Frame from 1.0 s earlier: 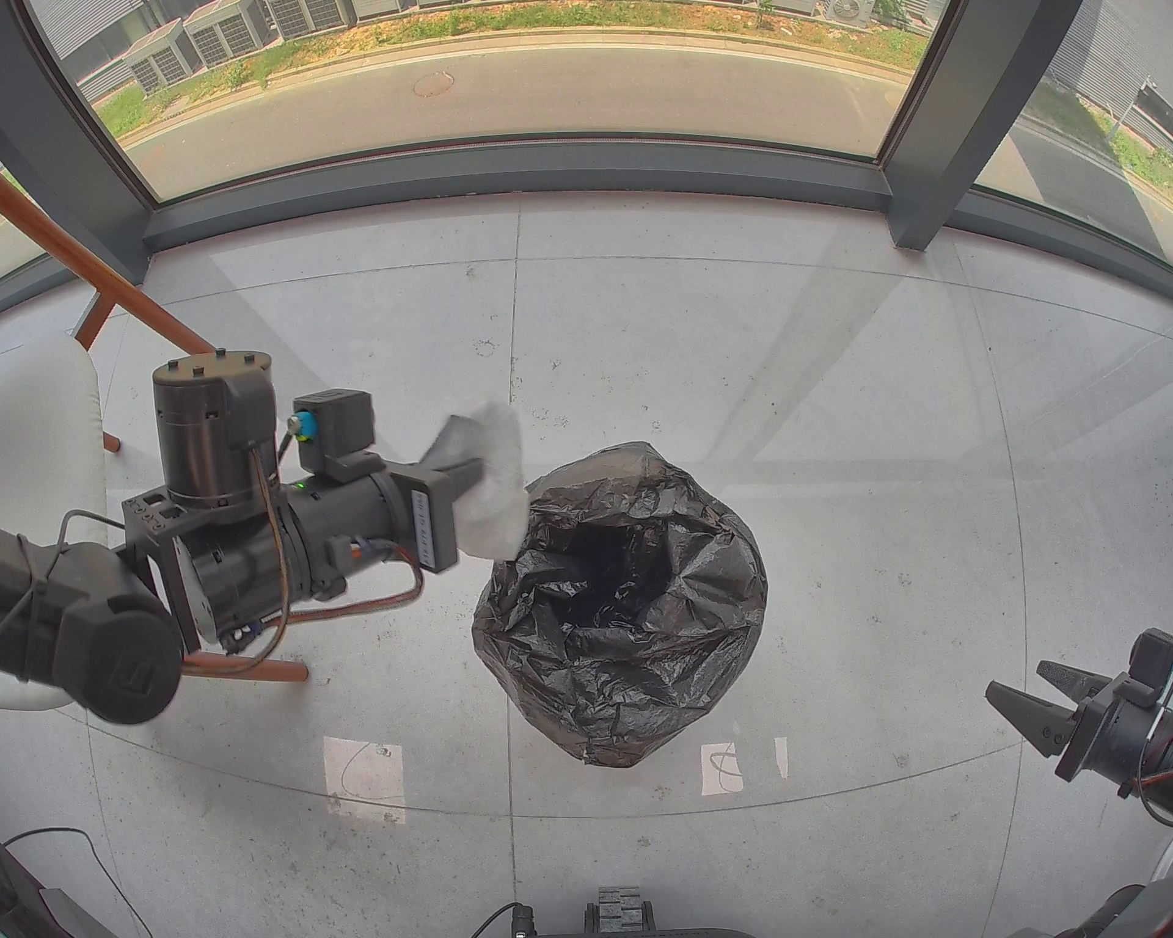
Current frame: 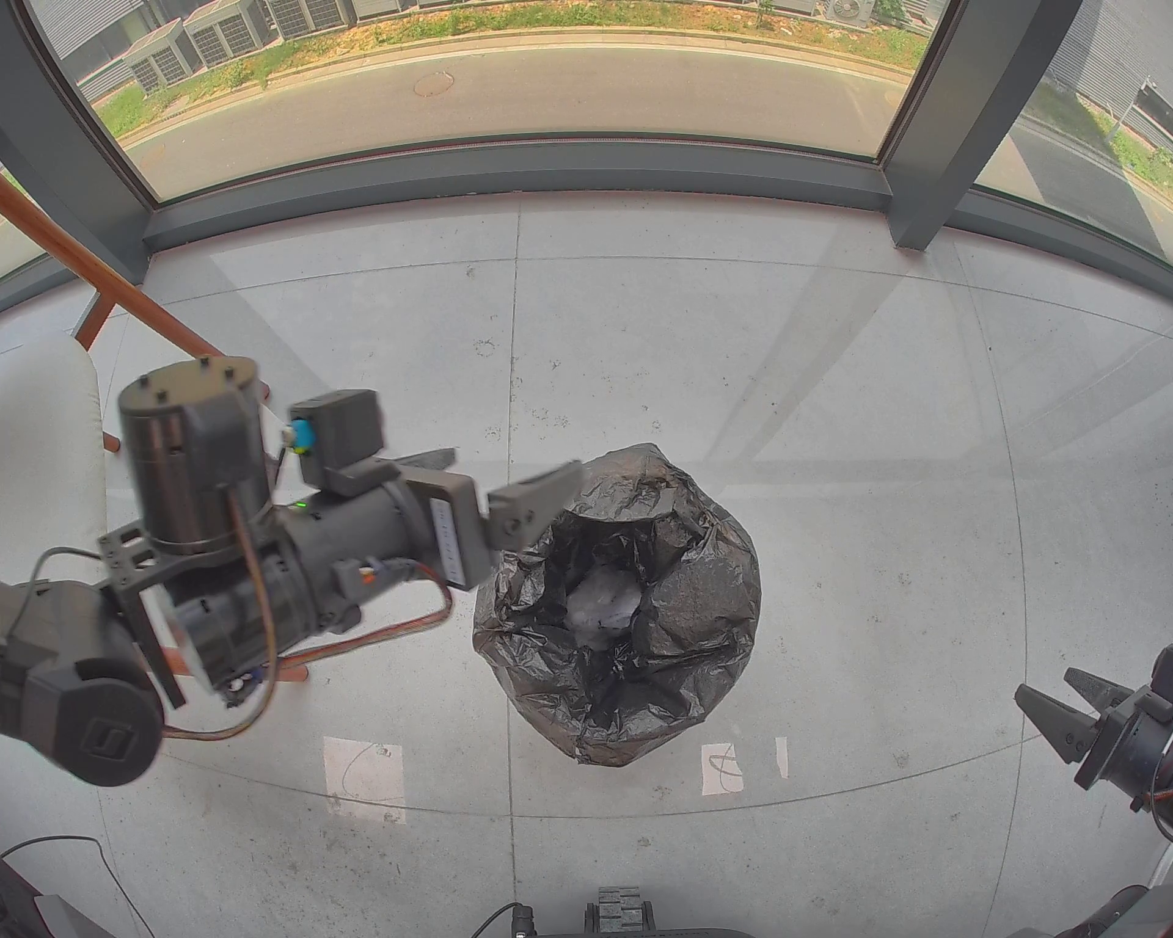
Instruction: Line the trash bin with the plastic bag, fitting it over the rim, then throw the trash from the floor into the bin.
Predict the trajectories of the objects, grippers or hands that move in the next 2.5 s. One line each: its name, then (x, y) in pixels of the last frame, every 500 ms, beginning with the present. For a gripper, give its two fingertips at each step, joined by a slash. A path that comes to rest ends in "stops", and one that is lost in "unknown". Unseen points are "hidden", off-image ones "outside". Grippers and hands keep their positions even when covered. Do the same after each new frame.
robot's left gripper: (454, 460)/(574, 473) (128, 483)/(205, 453) (6, 671)/(58, 669) (58, 785)/(141, 828) stops
robot's right gripper: (1019, 694)/(1068, 679) (1054, 784)/(1107, 744) (1095, 780)/(1157, 739) (1104, 777)/(1167, 743) stops

